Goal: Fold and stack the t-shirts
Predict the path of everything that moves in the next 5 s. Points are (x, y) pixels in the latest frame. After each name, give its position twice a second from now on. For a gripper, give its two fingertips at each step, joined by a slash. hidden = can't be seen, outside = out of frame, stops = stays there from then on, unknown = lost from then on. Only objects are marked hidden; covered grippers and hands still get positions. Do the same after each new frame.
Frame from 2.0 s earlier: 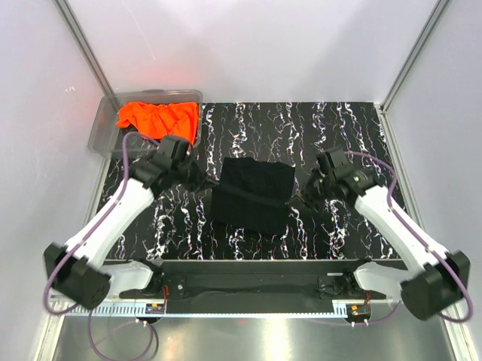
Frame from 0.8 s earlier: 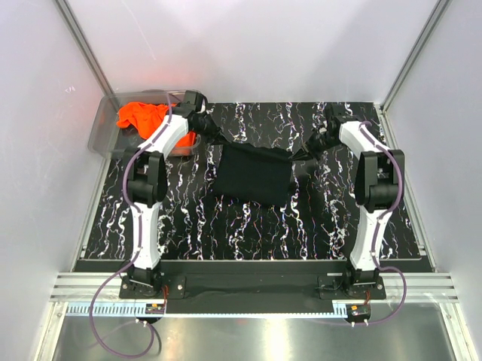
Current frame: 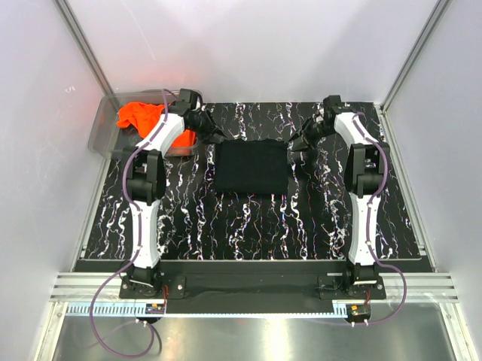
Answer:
black t-shirt: (252, 166) (252, 166) (249, 179) (241, 197) (236, 206) stops
left gripper: (226, 136)/(220, 143) (237, 177)/(229, 180) (229, 192)/(225, 195) (228, 200)/(222, 202) (261, 201)/(234, 199) (275, 206)/(250, 201) (276, 206)/(254, 200) (273, 199)/(251, 194) (270, 190)/(247, 186) (269, 185)/(246, 181) (272, 187)/(249, 184)
right gripper: (289, 140)/(292, 150) (284, 131)/(289, 138) (282, 160)/(286, 166) (276, 201)/(280, 206) (284, 212)/(286, 219) (284, 213)/(287, 218) (281, 213)/(284, 217) (274, 209)/(277, 212) (265, 204)/(268, 206) (259, 200)/(263, 202) (262, 199)/(265, 201)

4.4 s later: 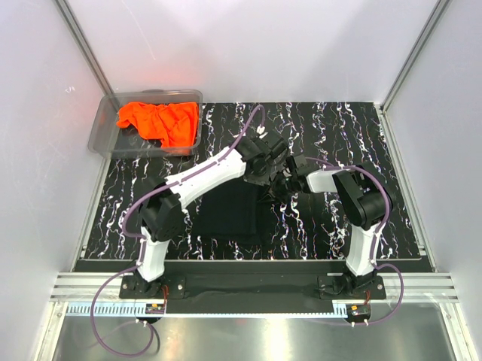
left gripper: (269, 184)/(246, 180) (272, 187)/(249, 184) (274, 190)/(252, 187) (273, 199)/(248, 195) (270, 210)/(243, 204) (267, 221)/(238, 213) (264, 226)/(239, 219) (262, 232)/(242, 223) (259, 233)/(246, 226) (259, 225)/(249, 221) (244, 213)/(233, 212)
right gripper: (259, 200)/(263, 202) (261, 199)/(265, 201) (264, 199)/(267, 201) (266, 195)/(269, 197) (269, 190)/(272, 192) (271, 184)/(274, 187) (269, 186)/(272, 189) (268, 185)/(271, 188) (273, 177)/(276, 180) (276, 173)/(279, 177) (265, 186)/(271, 190)

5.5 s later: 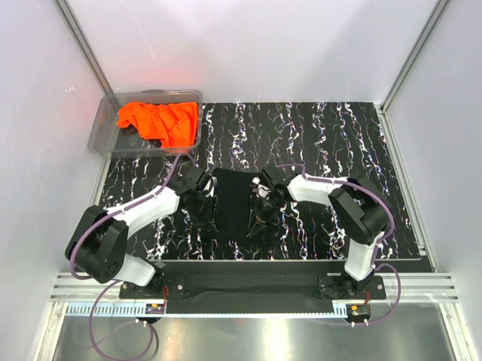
black t-shirt: (240, 208) (241, 207) (241, 206) (242, 205) (243, 204) (248, 200) (250, 199) (251, 199) (251, 199) (251, 199) (272, 195)
left gripper: (218, 231)/(209, 229) (218, 230)/(210, 229) (221, 219)/(212, 219) (222, 200)/(213, 200) (219, 183)/(213, 182) (216, 179)/(212, 179) (216, 202)/(211, 204) (214, 205)/(208, 209) (214, 207)/(208, 210) (215, 210)/(210, 213) (219, 208)/(215, 211)
right gripper: (247, 235)/(254, 235) (257, 247)/(263, 247) (263, 243)/(268, 244) (268, 240)/(271, 242) (270, 237)/(273, 240) (276, 226)/(279, 228) (296, 196)/(303, 201) (294, 194)/(306, 203) (291, 195)/(301, 203) (289, 194)/(295, 199) (317, 189)/(320, 193)

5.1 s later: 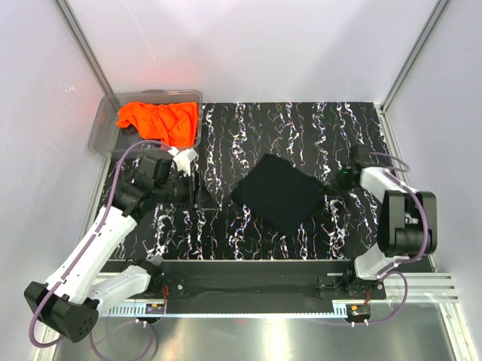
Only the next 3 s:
black t-shirt: (279, 193) (347, 198) (366, 211) (371, 215) stops
left gripper: (220, 208)/(216, 210) (224, 211)/(220, 213) (227, 212)/(223, 214) (227, 214)/(223, 216) (225, 216)/(221, 218) (221, 224)/(217, 229) (219, 232)/(215, 241)
right gripper: (325, 187)/(328, 191) (385, 208)/(387, 213) (403, 211)/(405, 216) (406, 208)/(409, 216) (347, 194)/(355, 203) (273, 202)/(283, 211) (271, 226)/(276, 239)

